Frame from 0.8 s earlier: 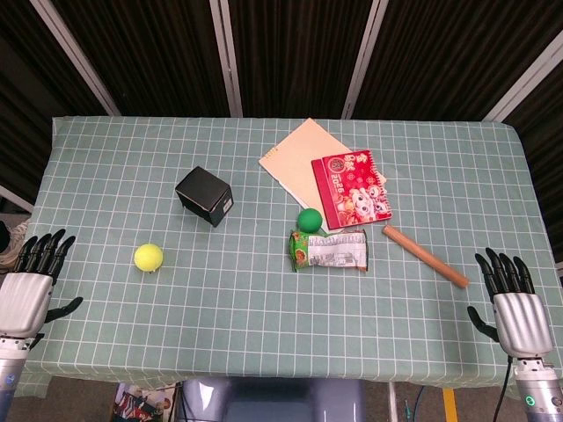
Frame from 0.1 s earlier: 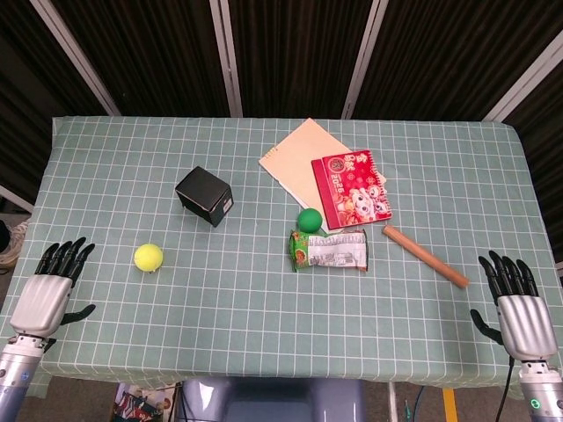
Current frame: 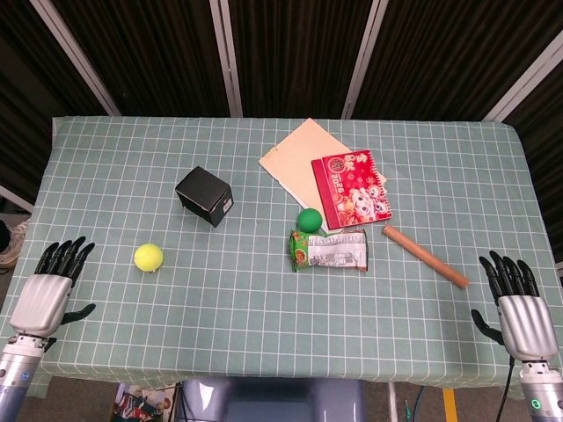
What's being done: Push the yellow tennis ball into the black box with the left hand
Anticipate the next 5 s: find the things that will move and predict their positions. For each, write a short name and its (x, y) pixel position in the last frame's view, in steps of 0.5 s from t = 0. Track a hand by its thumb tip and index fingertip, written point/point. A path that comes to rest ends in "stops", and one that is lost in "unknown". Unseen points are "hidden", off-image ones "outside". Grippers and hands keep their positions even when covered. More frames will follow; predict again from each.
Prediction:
yellow tennis ball: (149, 258) (149, 258) (149, 258) (151, 255) (158, 249) (172, 238) (185, 226) (197, 214) hidden hidden (204, 200)
left robot hand: (94, 305)/(93, 244) (97, 310)/(100, 286) (102, 295)/(104, 283) (121, 286)/(123, 276) (140, 276)/(143, 267) (155, 266)/(160, 254) (166, 260)/(175, 239) (175, 256)/(188, 225) (182, 252)/(194, 216) (185, 251)/(195, 210) (171, 261)/(182, 214)
right robot hand: (473, 310)/(481, 257) (477, 311)/(485, 258) (488, 308)/(501, 255) (493, 306)/(507, 252) stops

